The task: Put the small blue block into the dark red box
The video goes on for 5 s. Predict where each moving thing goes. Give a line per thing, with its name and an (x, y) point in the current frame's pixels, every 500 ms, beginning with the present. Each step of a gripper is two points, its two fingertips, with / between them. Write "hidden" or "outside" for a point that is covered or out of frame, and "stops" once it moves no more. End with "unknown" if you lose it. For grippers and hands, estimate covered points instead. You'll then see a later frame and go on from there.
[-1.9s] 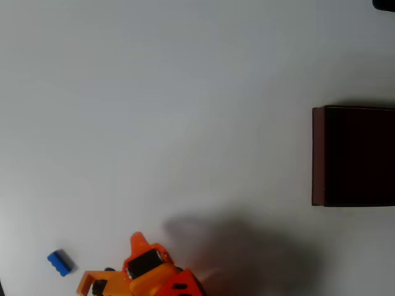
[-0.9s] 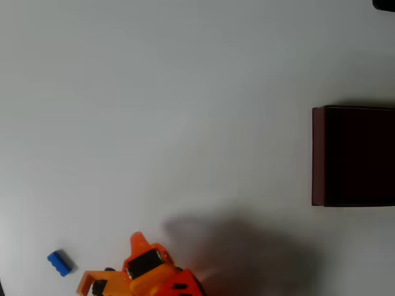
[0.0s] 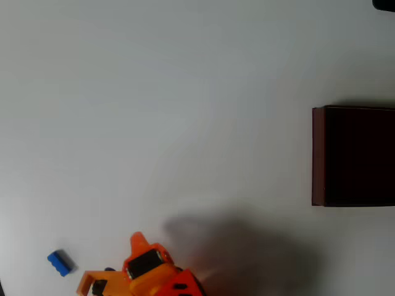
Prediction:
orange robot gripper: (138, 233)/(134, 237) (138, 233)/(134, 237) (138, 233)/(134, 237) (138, 233)/(134, 237) (138, 233)/(134, 237) (139, 237)/(132, 245) (140, 243)/(128, 258) (141, 250)/(124, 271) (120, 262)/(92, 280) (87, 273)/(47, 283) (76, 266)/(39, 276)

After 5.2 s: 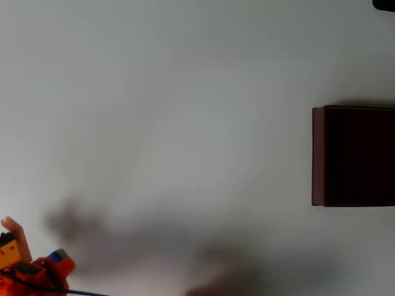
small blue block: (60, 263) (60, 263) (60, 263) (60, 263) hidden hidden (284, 186) hidden hidden hidden hidden
orange robot gripper: (73, 263)/(37, 273) (78, 261)/(47, 271) (81, 261)/(50, 271) (73, 258)/(50, 269) (68, 258)/(56, 267) (107, 250)/(96, 259) (239, 202)/(226, 211) (345, 166)/(330, 175) (362, 151)/(342, 165) (298, 169)/(280, 183) (213, 203)/(202, 212)

